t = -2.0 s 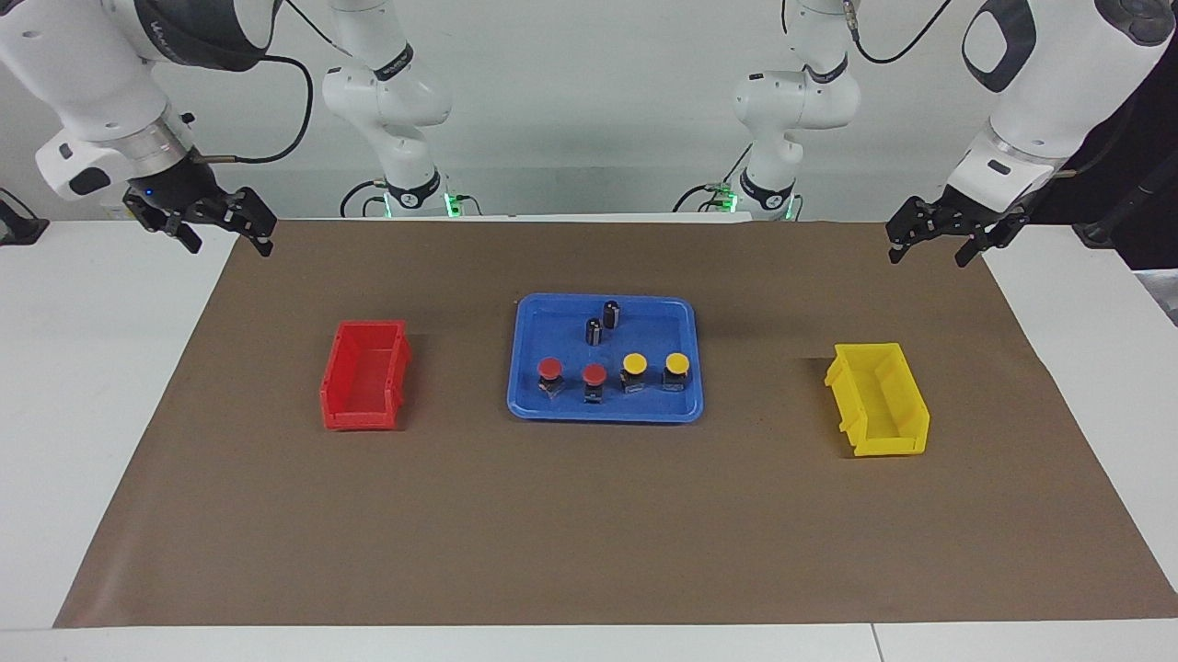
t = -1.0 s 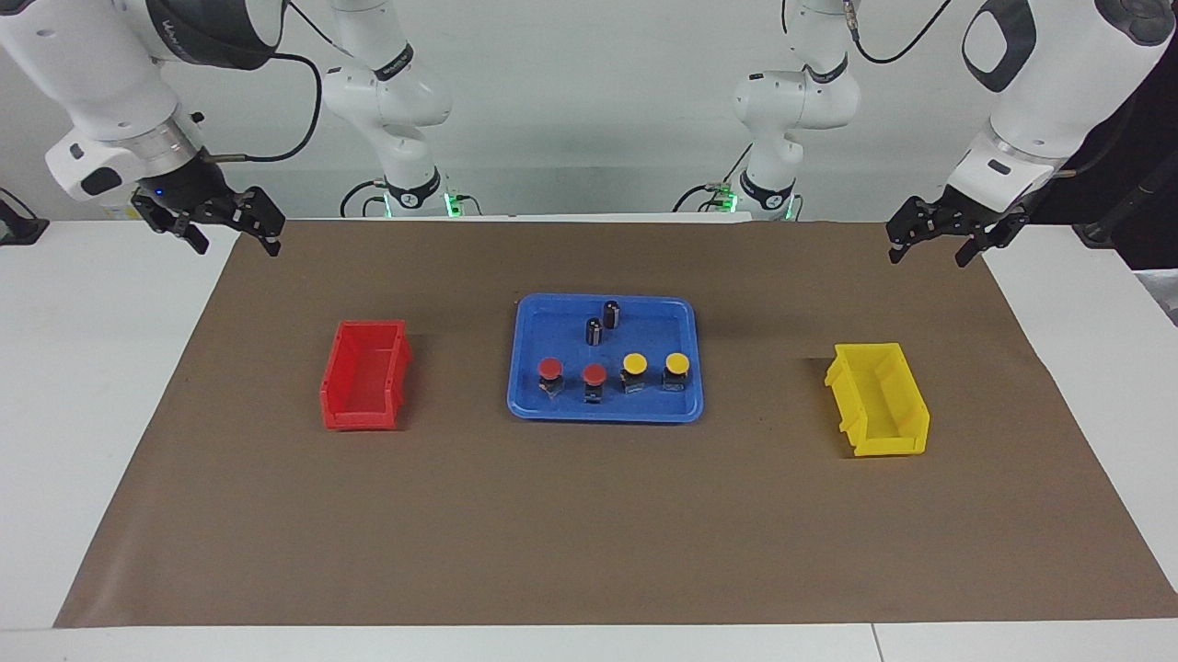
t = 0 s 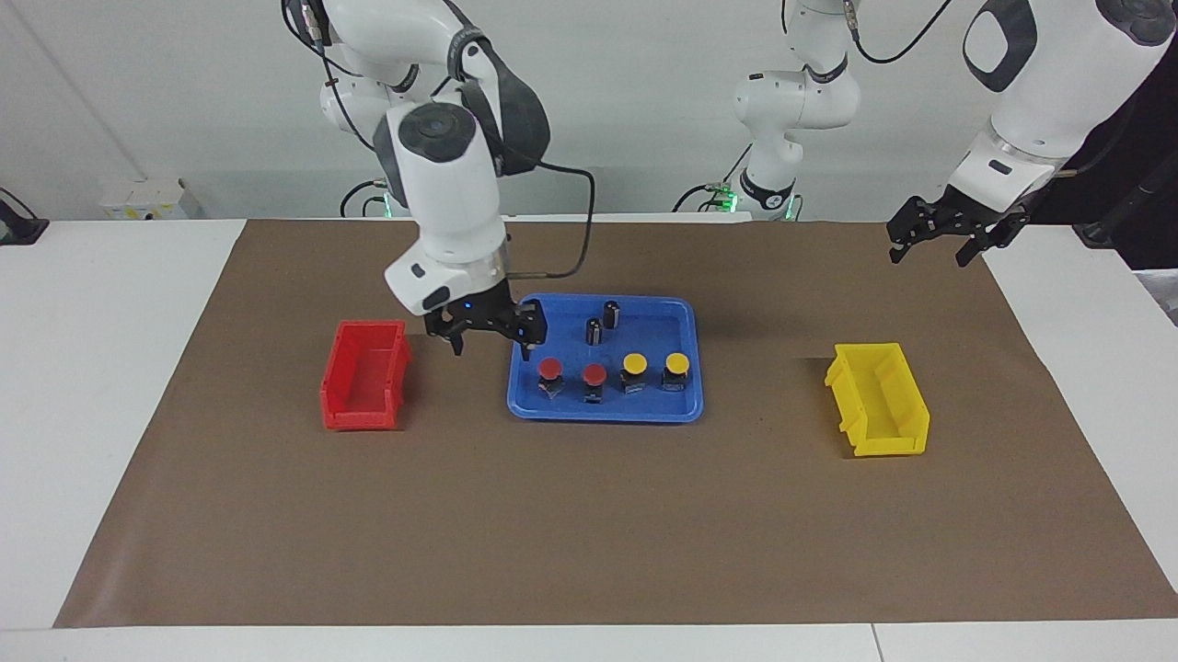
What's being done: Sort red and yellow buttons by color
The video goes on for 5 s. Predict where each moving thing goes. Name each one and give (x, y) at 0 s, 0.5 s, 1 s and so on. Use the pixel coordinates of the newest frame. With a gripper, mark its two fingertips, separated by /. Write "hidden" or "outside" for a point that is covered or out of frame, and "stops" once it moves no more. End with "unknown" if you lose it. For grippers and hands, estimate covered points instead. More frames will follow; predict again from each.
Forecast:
red push button: (550, 377) (550, 377) (550, 377) (550, 377) (549, 375) (461, 360) (390, 352) (366, 353) stops
yellow push button: (675, 371) (675, 371) (675, 371) (675, 371) (675, 371) (675, 371) (675, 371) (675, 371) (732, 361) (863, 337) (891, 359)
robot's left gripper: (898, 259)/(961, 261) (904, 258)/(966, 260) (903, 258)/(964, 259) (900, 265)/(959, 264) (867, 281)/(925, 278) (726, 342)/(774, 336) (660, 374)/(702, 368) (661, 372)/(691, 368) (687, 353)/(709, 348) (870, 304)/(895, 300) (887, 357)/(911, 354)
robot's right gripper: (468, 356)/(529, 362) (521, 383)/(574, 386) (529, 382)/(572, 384) (529, 378)/(567, 380) (536, 378)/(561, 378) (464, 363)/(491, 364) (352, 346)/(378, 344) (353, 359)/(377, 357) (355, 360)/(378, 357) (348, 361)/(378, 357) (375, 352)/(421, 348)

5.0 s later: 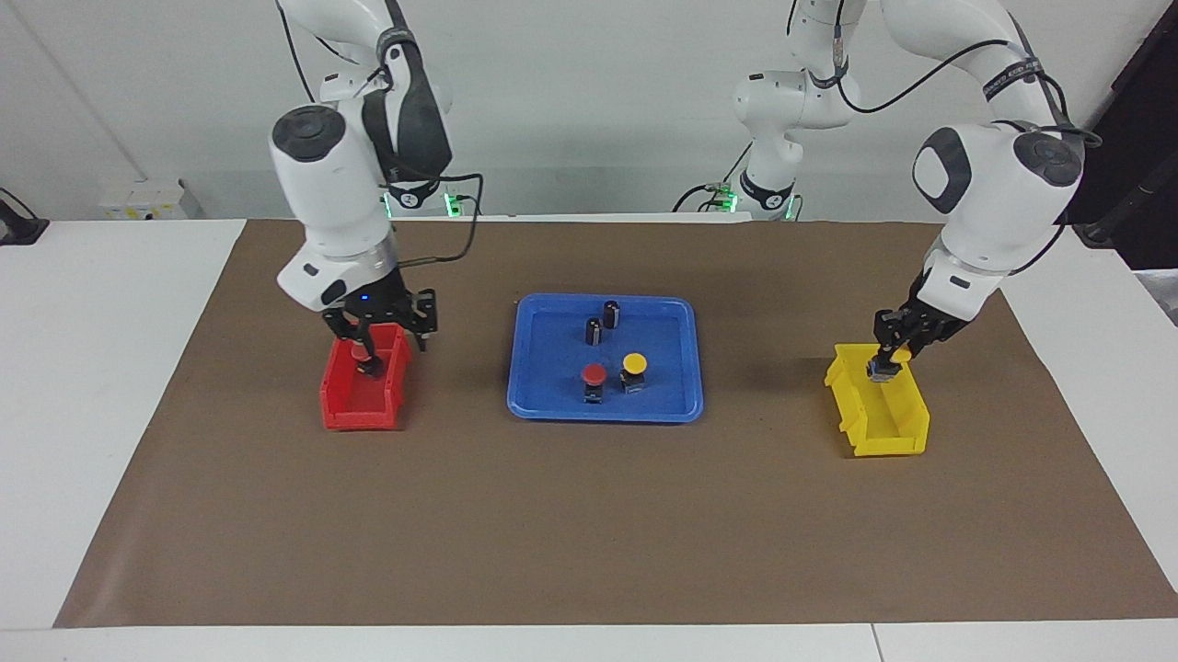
red push button: (593, 383) (593, 383) (593, 383) (593, 383) (593, 383) (588, 381) (463, 376) (363, 376) (357, 381) (365, 387) (368, 388)
yellow push button: (889, 362) (883, 388) stops
yellow push button: (633, 371) (633, 371) (633, 371) (633, 371) (633, 371) (633, 371) (633, 371) (633, 372) (670, 371) (810, 363) (915, 392)
robot's left gripper: (885, 360)/(908, 357) (881, 385)/(903, 382) (871, 390)/(892, 387) (868, 386)/(893, 383) (880, 375)/(924, 369) (795, 361)/(850, 354) (641, 344)/(692, 335) (604, 372)/(652, 362) (621, 375)/(642, 369) (787, 354)/(811, 349) (910, 388)/(932, 387)
robot's right gripper: (388, 352)/(435, 348) (548, 369)/(594, 369) (570, 391)/(611, 391) (571, 390)/(609, 390) (579, 386)/(613, 385) (575, 385)/(598, 385) (393, 375)/(419, 373) (348, 379)/(373, 375) (346, 383)/(370, 379) (353, 391)/(379, 387) (312, 360)/(371, 350)

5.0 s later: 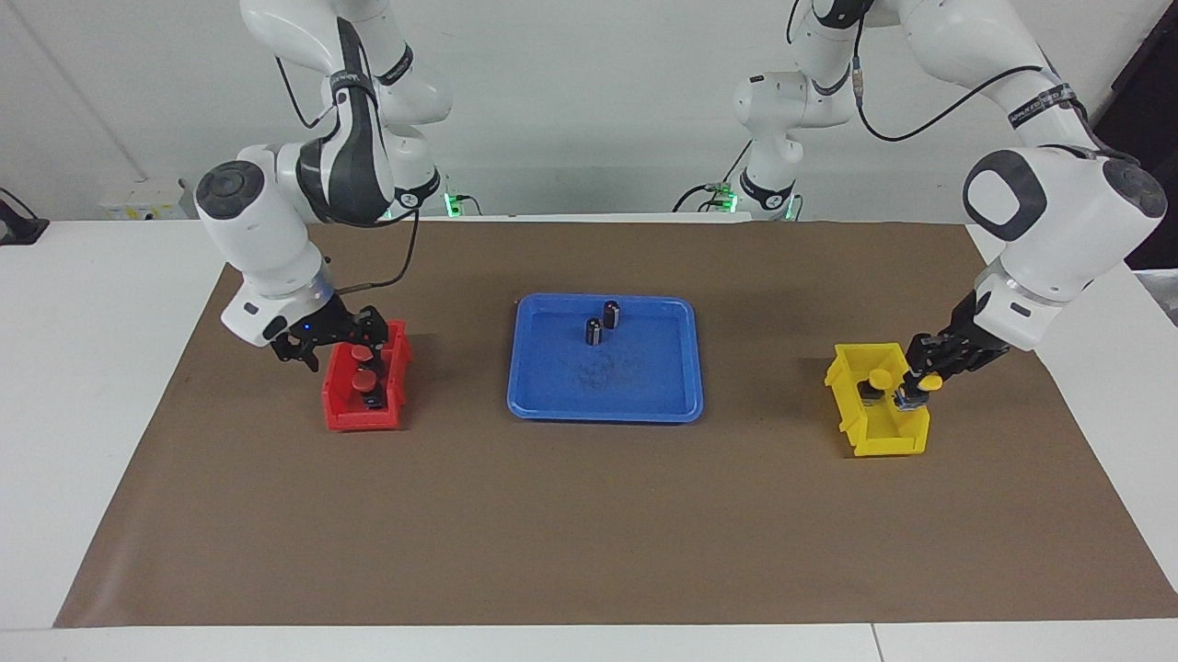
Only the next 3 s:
yellow push button: (917, 390) (900, 414) (887, 419) stops
robot's left gripper: (912, 385)/(934, 384) (892, 409)/(913, 408) (877, 416)/(898, 416) (876, 416)/(910, 415) (904, 381)/(959, 383) (911, 291)/(973, 297) (916, 265)/(978, 270)
robot's right gripper: (315, 364)/(373, 354) (258, 283)/(324, 279) (203, 250)/(270, 252) stops

